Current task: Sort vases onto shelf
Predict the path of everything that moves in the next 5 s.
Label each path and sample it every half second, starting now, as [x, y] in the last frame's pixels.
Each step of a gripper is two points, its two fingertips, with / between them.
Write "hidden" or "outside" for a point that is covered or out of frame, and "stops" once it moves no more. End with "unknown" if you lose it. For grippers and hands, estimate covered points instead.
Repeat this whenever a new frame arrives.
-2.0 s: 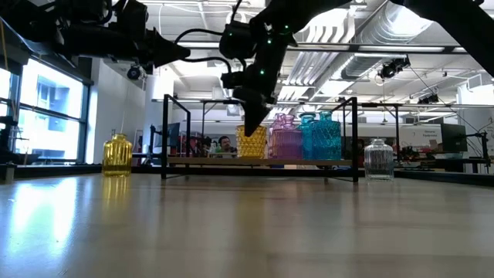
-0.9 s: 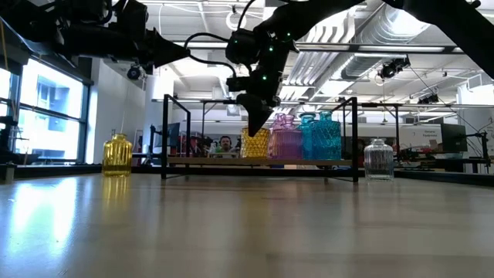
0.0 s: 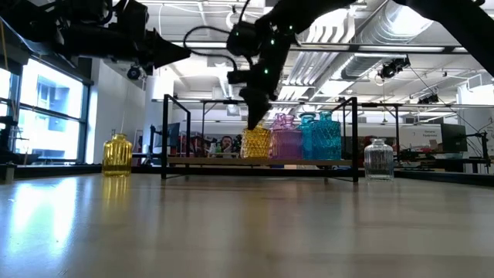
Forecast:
yellow ribbed vase: [117, 155] [117, 155] [117, 155] [117, 155] [117, 155] [117, 155] [118, 155] [119, 155] [119, 155] [103, 151] [126, 151]
robot's left gripper: [191, 53]/[191, 53] [190, 49]/[190, 49] [177, 43]/[177, 43] [134, 73]/[134, 73] [125, 101]/[125, 102] [120, 120]/[117, 121] [115, 132]/[113, 134] [119, 130]/[118, 132] [120, 135]/[119, 136] [107, 134]/[107, 134] [89, 104]/[89, 104]
robot's right gripper: [249, 129]/[249, 129] [217, 114]/[217, 114] [232, 99]/[232, 99] [271, 75]/[271, 75] [276, 73]/[276, 73] [276, 67]/[276, 67] [276, 66]/[276, 66] [276, 66]/[276, 66] [276, 66]/[276, 66] [278, 61]/[278, 61] [277, 60]/[277, 60]

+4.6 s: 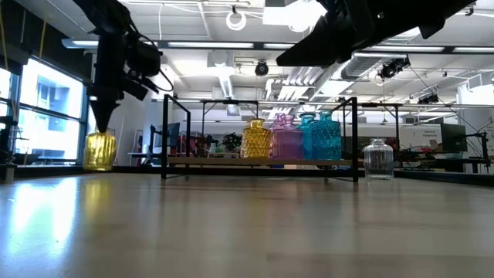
yellow ribbed vase: [100, 150] [132, 151] [164, 152] [197, 153] [191, 155] [191, 155] [191, 155] [191, 155] [191, 155] [189, 155] [186, 155]
robot's left gripper: [101, 130]/[101, 130] [91, 98]/[90, 98] [139, 107]/[139, 107] [191, 127]/[190, 127] [198, 114]/[194, 113] [198, 80]/[198, 80] [192, 66]/[192, 66] [179, 78]/[179, 78] stops
robot's right gripper: [278, 61]/[278, 61] [278, 61]/[278, 61] [282, 65]/[282, 65] [287, 64]/[287, 64] [288, 66]/[288, 66] [286, 69]/[286, 69] [254, 77]/[256, 79] [194, 97]/[214, 107] [185, 121]/[206, 127] [178, 132]/[196, 137] [174, 123]/[192, 130]

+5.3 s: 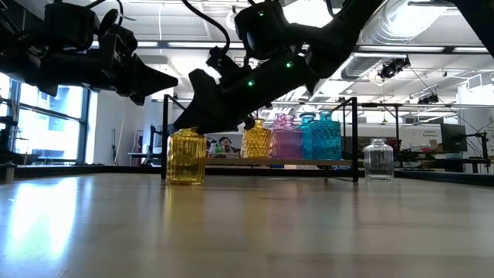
yellow ribbed vase: [186, 155] [204, 137] [222, 118] [243, 132] [248, 137] [252, 139] [252, 139] stops
robot's right gripper: [176, 125]/[192, 130] [183, 127]/[190, 129] [214, 95]/[222, 97] [235, 115]/[242, 115] [241, 120]/[249, 119] [242, 122]/[252, 121] [242, 122]/[252, 122] [241, 124]/[255, 123] [242, 123]/[258, 121] [244, 117]/[259, 116] [241, 111]/[256, 109]

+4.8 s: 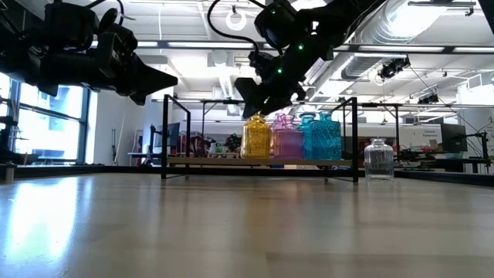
tall clear ribbed vase: hidden hidden hidden hidden hidden hidden hidden [492, 145] [458, 124] [290, 109] [233, 137]
robot's right gripper: [244, 116]/[259, 115] [241, 101]/[254, 98] [255, 115]/[255, 115] [252, 102]/[252, 102] [342, 84]/[342, 84] outside outside outside [441, 92]/[447, 94] [286, 79]/[290, 83] [228, 109]/[230, 110]

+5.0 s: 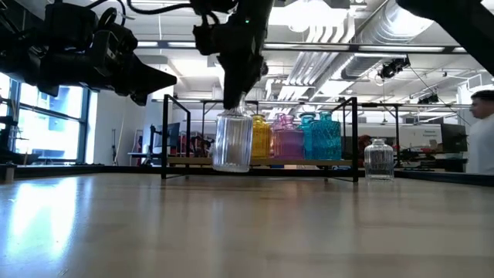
tall clear ribbed vase: [233, 137] [229, 148] stops
robot's left gripper: [177, 80]/[177, 80] [177, 80]/[177, 80] [177, 80]/[177, 80] [177, 81]/[177, 81] [176, 82]/[176, 82] [181, 72]/[180, 72] [198, 89]/[197, 83] [221, 102]/[226, 94] [230, 111]/[236, 104] [230, 118]/[235, 113] [232, 118]/[234, 116]
robot's right gripper: [228, 109]/[230, 110] [223, 116]/[226, 117] [215, 113]/[220, 116] [234, 69]/[235, 73] [249, 75]/[249, 75] [277, 76]/[277, 76] [296, 86]/[296, 86] stops

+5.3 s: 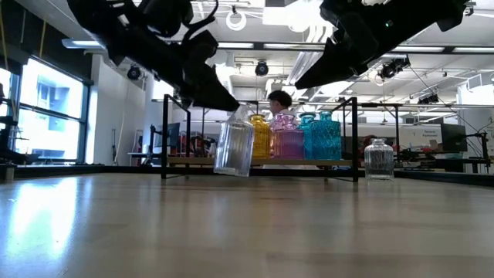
tall clear ribbed vase: [235, 143] [244, 150] [244, 150] [244, 150] [244, 150] [245, 145] [233, 122] [219, 105] [224, 123] [223, 134] [224, 135]
robot's left gripper: [236, 109]/[239, 107] [220, 73]/[220, 73] [235, 110]/[239, 106] [239, 109]/[245, 100] [250, 116]/[256, 108] [251, 117]/[253, 114] [233, 86]/[237, 82] [217, 75]/[222, 72] [225, 101]/[231, 99] [225, 111]/[230, 110] [226, 112]/[231, 110]

